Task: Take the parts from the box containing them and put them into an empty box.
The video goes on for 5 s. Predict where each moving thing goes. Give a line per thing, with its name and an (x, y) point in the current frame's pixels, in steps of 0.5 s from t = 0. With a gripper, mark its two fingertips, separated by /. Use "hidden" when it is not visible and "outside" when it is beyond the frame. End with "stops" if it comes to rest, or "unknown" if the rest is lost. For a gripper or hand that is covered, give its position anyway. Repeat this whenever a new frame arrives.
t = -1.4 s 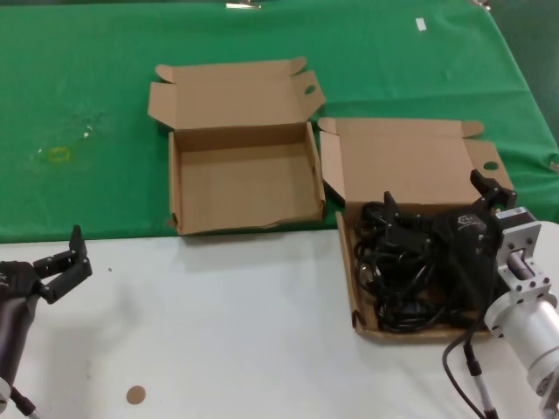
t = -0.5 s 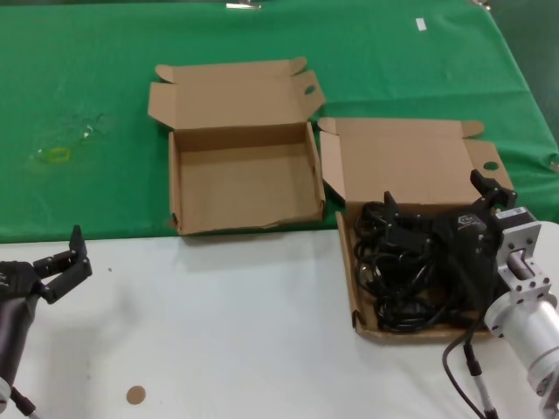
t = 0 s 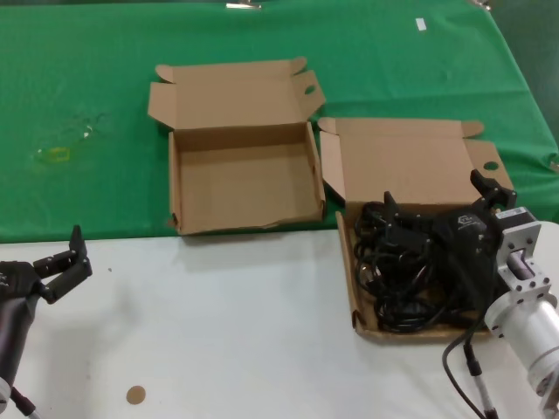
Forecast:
robot's left gripper: outside/(79, 228) outside/(79, 228) outside/(79, 228) outside/(79, 228) outside/(79, 228) outside/(79, 228) outside/(79, 227) outside/(75, 225) (2, 224)/(62, 220) (18, 219)/(48, 217) (28, 217)/(39, 216)
robot's right gripper: (391, 198)/(474, 177) (391, 198)/(474, 177) (391, 198)/(474, 177) (391, 198)/(474, 177) (391, 198)/(474, 177) (391, 198)/(474, 177) (391, 198)/(474, 177) (391, 198)/(474, 177) (391, 198)/(474, 177) (389, 198)/(471, 176) (401, 206)/(481, 175)

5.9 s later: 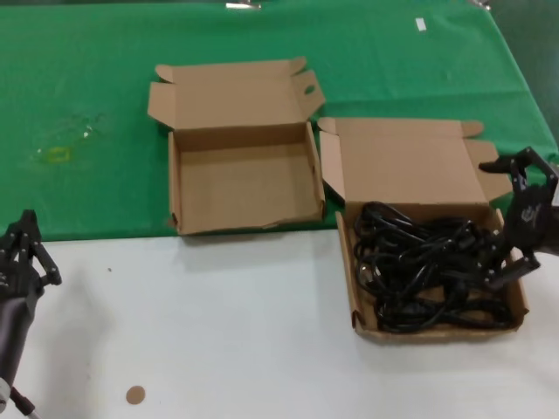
bundled black power cord: (417, 260) (417, 260) (417, 260) (417, 260) (417, 261) (419, 258) (420, 242) (399, 215) (335, 183) (280, 161) (235, 144)
robot's right gripper: (455, 254)/(484, 168) (474, 277)/(469, 188) (460, 285)/(444, 204) (443, 283)/(428, 221) (439, 278)/(430, 242) (438, 269)/(434, 254) (444, 251)/(441, 236) (413, 219)/(411, 204) (349, 190)/(346, 176) (289, 166)/(287, 152) (250, 151)/(248, 137)

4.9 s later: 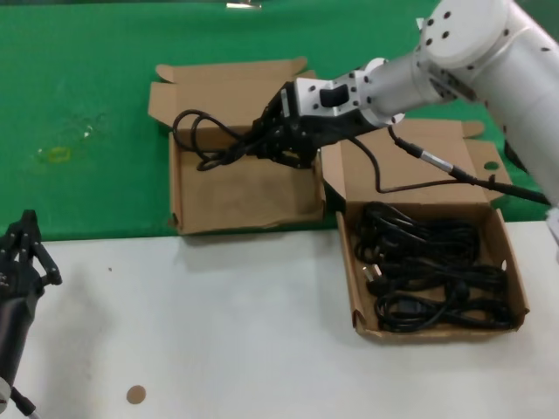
bundled black power cord: (237, 144) (228, 149) (223, 166) stops
robot's left gripper: (30, 217)/(37, 216) (30, 217)/(37, 216) (30, 217)/(37, 216) (30, 217)/(37, 216) (27, 217)/(40, 216) (16, 219)/(50, 217) outside/(69, 222) outside/(76, 226) outside/(79, 228) stops
robot's right gripper: (254, 150)/(252, 137) (245, 150)/(243, 135) (244, 154)/(240, 128) (249, 153)/(243, 103) (241, 170)/(241, 96) (233, 181)/(257, 105) (253, 184)/(299, 119) (298, 187)/(363, 139) (362, 195)/(440, 166) (391, 199)/(473, 177) (391, 199)/(473, 177)

